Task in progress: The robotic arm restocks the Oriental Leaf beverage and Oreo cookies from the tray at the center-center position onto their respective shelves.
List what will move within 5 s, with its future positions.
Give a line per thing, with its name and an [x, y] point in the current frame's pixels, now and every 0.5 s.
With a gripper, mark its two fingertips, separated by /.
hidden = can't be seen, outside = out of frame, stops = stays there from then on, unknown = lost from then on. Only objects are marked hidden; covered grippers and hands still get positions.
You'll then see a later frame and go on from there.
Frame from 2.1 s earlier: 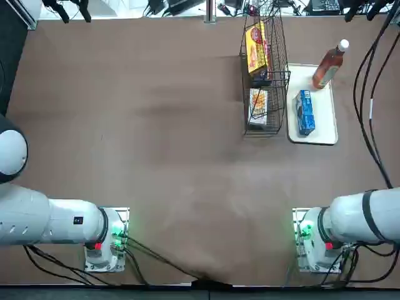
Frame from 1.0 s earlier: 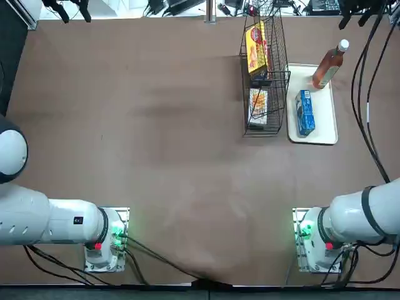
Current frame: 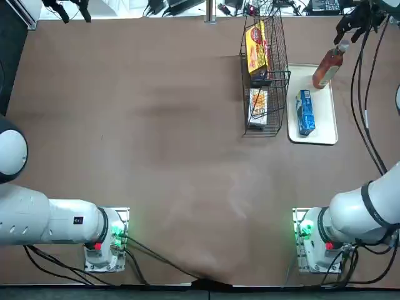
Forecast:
amber tea bottle with white cap: [329, 66] [329, 66] [329, 66] [329, 66] [329, 66] [329, 66] [328, 67] [328, 49] [324, 42] [321, 35] [316, 35]
right gripper: [336, 43]/[353, 41] [333, 48]/[350, 47] [331, 52]/[348, 51] [331, 54]/[347, 53] [331, 55]/[345, 54] [331, 55]/[345, 54] [330, 55]/[344, 54] [332, 35]/[346, 37] [333, 25]/[345, 32] [334, 16]/[343, 26] [331, 14]/[341, 26]

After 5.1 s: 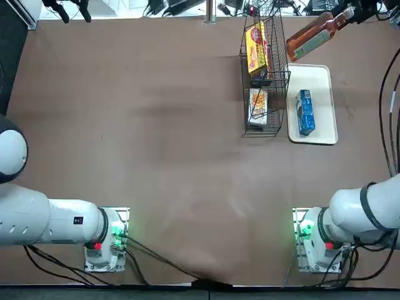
amber tea bottle with white cap: [315, 36] [310, 46] [308, 46] [302, 50] [292, 59] [284, 63] [280, 66] [277, 68] [275, 70] [274, 72] [273, 73]
right gripper: [331, 14]/[340, 26] [326, 27]/[335, 38] [325, 26]/[335, 37] [320, 30]/[329, 41] [309, 39]/[318, 49] [302, 44]/[311, 55] [296, 48]/[305, 59] [291, 52]/[300, 62] [289, 54]/[298, 63] [287, 56]/[296, 65] [285, 58]/[294, 66]

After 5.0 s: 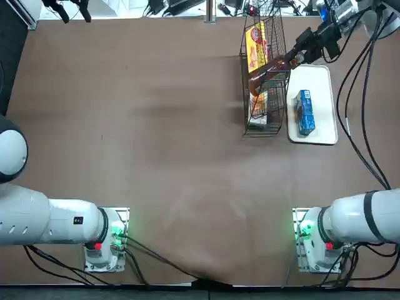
right gripper: [285, 58]/[294, 66] [286, 55]/[298, 62] [290, 47]/[301, 57] [298, 43]/[307, 55] [309, 45]/[320, 55] [317, 50]/[330, 57] [316, 70]/[330, 73] [310, 86]/[324, 88] [302, 94]/[318, 96] [299, 99]/[314, 101] [299, 103]/[314, 104]

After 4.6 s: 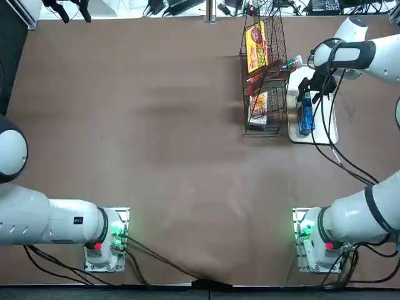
blue Oreo cookie box: [305, 112] [305, 112] [305, 112] [306, 112] [307, 112] [316, 92] [330, 62] [344, 32] [341, 13] [327, 2] [305, 3]
right gripper: [299, 100]/[314, 102] [299, 103]/[314, 104] [298, 106]/[314, 107] [299, 109]/[314, 110] [299, 112]/[314, 112] [308, 93]/[324, 92] [322, 64]/[339, 60] [335, 34]/[354, 29] outside outside outside

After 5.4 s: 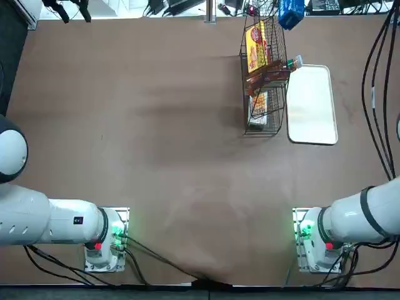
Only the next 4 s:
blue Oreo cookie box: [291, 6] [284, 13] [280, 19] [277, 26] [274, 34] stops
right gripper: outside [276, 6]/[296, 7] [273, 13]/[293, 13] [269, 15]/[289, 20] [269, 13]/[287, 25] [279, 6]/[297, 18] [303, 9]/[322, 10] [321, 10]/[341, 9] [338, 11]/[359, 9]

